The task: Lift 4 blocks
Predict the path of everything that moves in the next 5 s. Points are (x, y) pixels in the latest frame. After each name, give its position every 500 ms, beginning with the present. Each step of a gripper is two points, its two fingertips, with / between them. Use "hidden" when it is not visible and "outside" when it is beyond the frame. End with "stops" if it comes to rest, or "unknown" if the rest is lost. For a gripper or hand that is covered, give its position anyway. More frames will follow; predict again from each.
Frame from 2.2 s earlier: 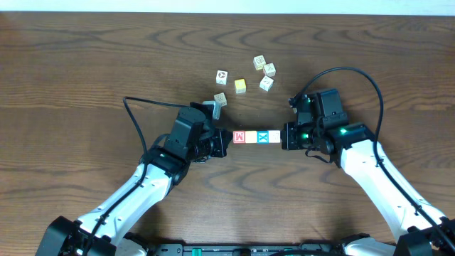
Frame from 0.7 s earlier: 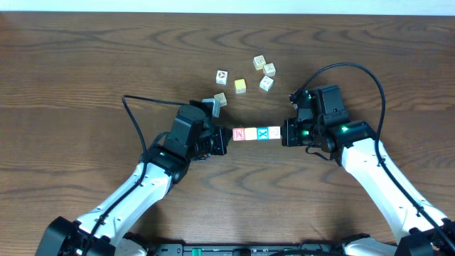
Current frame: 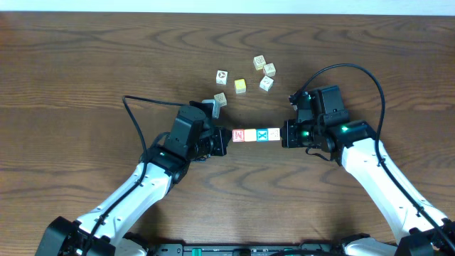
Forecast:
red M block: (239, 136) (239, 136) (238, 138) (238, 140) (238, 142) (238, 143) (237, 144) (237, 146) (237, 147) stops
yellow-orange block: (250, 135) (250, 136) (250, 138) (250, 139) (250, 141) (250, 142) (249, 143) (248, 145) (249, 146) stops
blue X block: (262, 135) (262, 136) (262, 137) (261, 139) (262, 140) (261, 141) (260, 142) (260, 144) (260, 145) (261, 147) (260, 149)
white picture block: (274, 134) (274, 136) (274, 137) (273, 138) (273, 139) (272, 140) (272, 141) (272, 142) (272, 144) (272, 147) (271, 148)
robot's left gripper: (233, 133)/(234, 133) (233, 133)/(234, 133) (233, 135)/(234, 135) (232, 138)/(233, 138) (232, 139)/(233, 139) (232, 140)/(233, 140) (231, 141)/(232, 141) (232, 145)/(233, 145) (232, 145)/(233, 145) (233, 146)/(234, 146) (231, 149)/(232, 149)
robot's right gripper: (278, 133)/(278, 133) (279, 135)/(279, 135) (279, 135)/(279, 135) (278, 135)/(278, 135) (277, 138)/(277, 138) (277, 139)/(277, 139) (277, 139)/(277, 139) (277, 141)/(277, 141) (276, 143)/(276, 143) stops

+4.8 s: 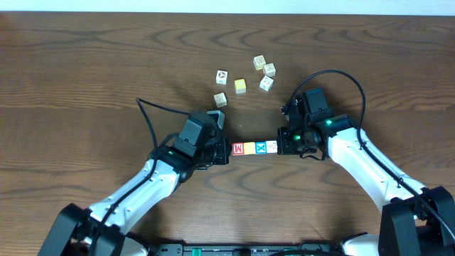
red M block: (238, 149) (237, 151) (237, 152) (237, 153) (236, 155) stops
yellow-orange block: (250, 149) (248, 151) (248, 152) (249, 153) (247, 155) (246, 156) stops
blue X block: (261, 148) (259, 150) (259, 151) (259, 152) (258, 153) (257, 155) (257, 157) stops
white picture block: (272, 147) (270, 149) (270, 150) (270, 151) (268, 152) (267, 154) (268, 156) stops
robot's left gripper: (232, 147)/(233, 147) (231, 150)/(232, 150) (232, 150)/(233, 150) (232, 150)/(233, 150) (231, 155)/(232, 155) (230, 154)/(231, 154) (231, 155)/(232, 155) (231, 157)/(232, 157) (230, 154)/(231, 154) (231, 154)/(232, 154) (228, 159)/(229, 159)
robot's right gripper: (276, 145)/(276, 145) (275, 146)/(275, 146) (275, 149)/(275, 149) (275, 149)/(275, 149) (274, 149)/(274, 149) (274, 151)/(274, 151) (275, 157)/(275, 157) (275, 156)/(275, 156) (275, 153)/(275, 153) (277, 157)/(277, 157) (280, 161)/(280, 161)

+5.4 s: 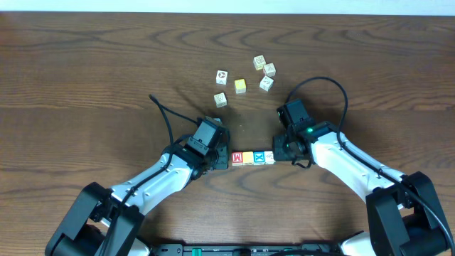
robot's left gripper: (221, 152)/(223, 152) (199, 126)/(203, 126) (187, 124)/(204, 121) (185, 124)/(207, 120) (185, 124)/(207, 120) (185, 124)/(207, 120) (181, 122)/(203, 118) (182, 114)/(205, 110) (181, 97)/(205, 93) (166, 78)/(194, 79) (130, 104)/(159, 102)
robot's right gripper: (282, 149)/(283, 149) (286, 121)/(297, 121) (281, 117)/(313, 119) stops

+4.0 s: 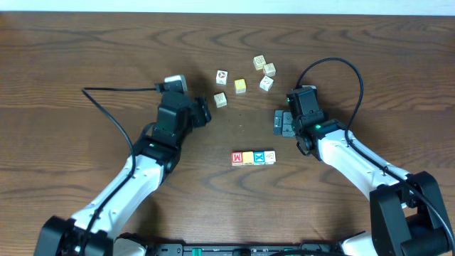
robot's left gripper: (181, 97)/(205, 93) (166, 78)/(194, 79) (130, 104)/(159, 102) (112, 128)/(139, 123) (106, 140)/(133, 133) (110, 149)/(136, 142) (112, 148)/(139, 143) stops
robot's right gripper: (281, 118)/(313, 119) (281, 118)/(313, 119) (281, 118)/(313, 119) (281, 118)/(313, 119) (281, 118)/(313, 119) (281, 118)/(313, 119) (281, 118)/(313, 119) (281, 118)/(313, 119) (281, 118)/(313, 119) (281, 118)/(313, 119) (288, 107)/(323, 110)

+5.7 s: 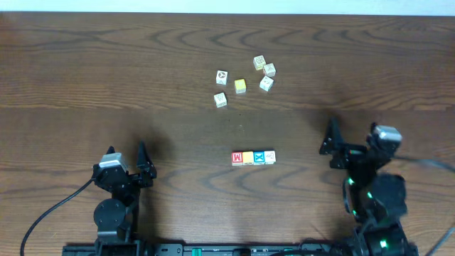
robot's right gripper: (333, 120)/(372, 124) (344, 132)/(384, 135) (344, 138)/(383, 142) (334, 143)/(372, 145) stops

